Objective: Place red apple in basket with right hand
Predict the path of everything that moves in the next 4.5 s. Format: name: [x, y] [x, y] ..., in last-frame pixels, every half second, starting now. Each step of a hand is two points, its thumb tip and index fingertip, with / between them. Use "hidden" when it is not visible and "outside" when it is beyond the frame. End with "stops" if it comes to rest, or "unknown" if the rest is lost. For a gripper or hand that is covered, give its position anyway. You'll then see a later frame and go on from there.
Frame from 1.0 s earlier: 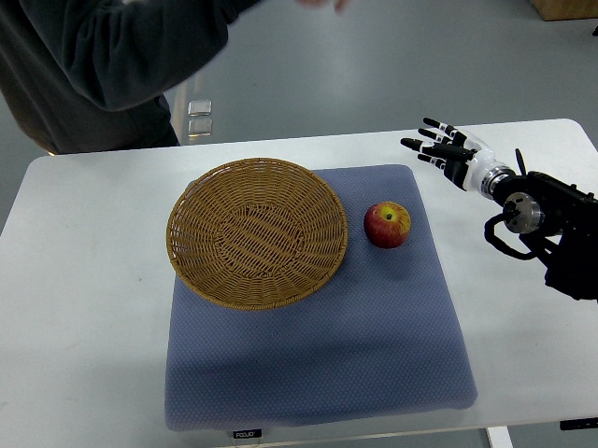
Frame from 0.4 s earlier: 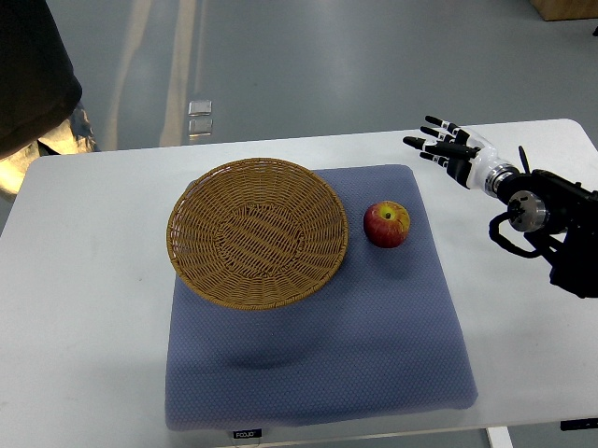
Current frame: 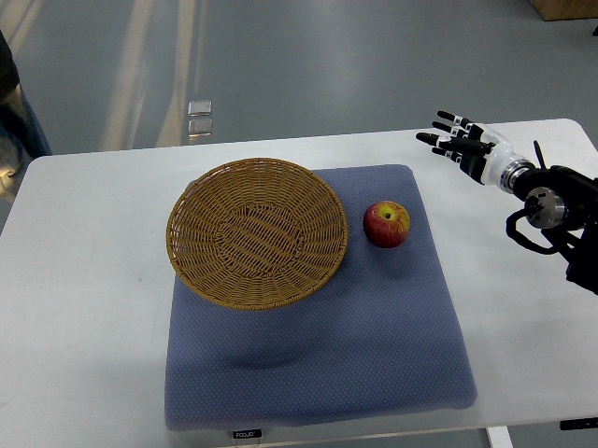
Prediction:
red apple: [387, 224] [387, 224] [387, 224] [387, 224] [386, 224] [381, 201] [371, 163] [282, 182] [243, 225] [254, 230]
black and white five-fingered robot hand: [418, 136]/[438, 114] [434, 130]/[456, 105] [418, 164]/[414, 119] [407, 213]/[379, 166] [399, 241]/[360, 192] [390, 223]/[355, 178] [379, 187]/[350, 147] [296, 205]/[256, 167] [262, 248]/[215, 209] [275, 252]/[221, 208]

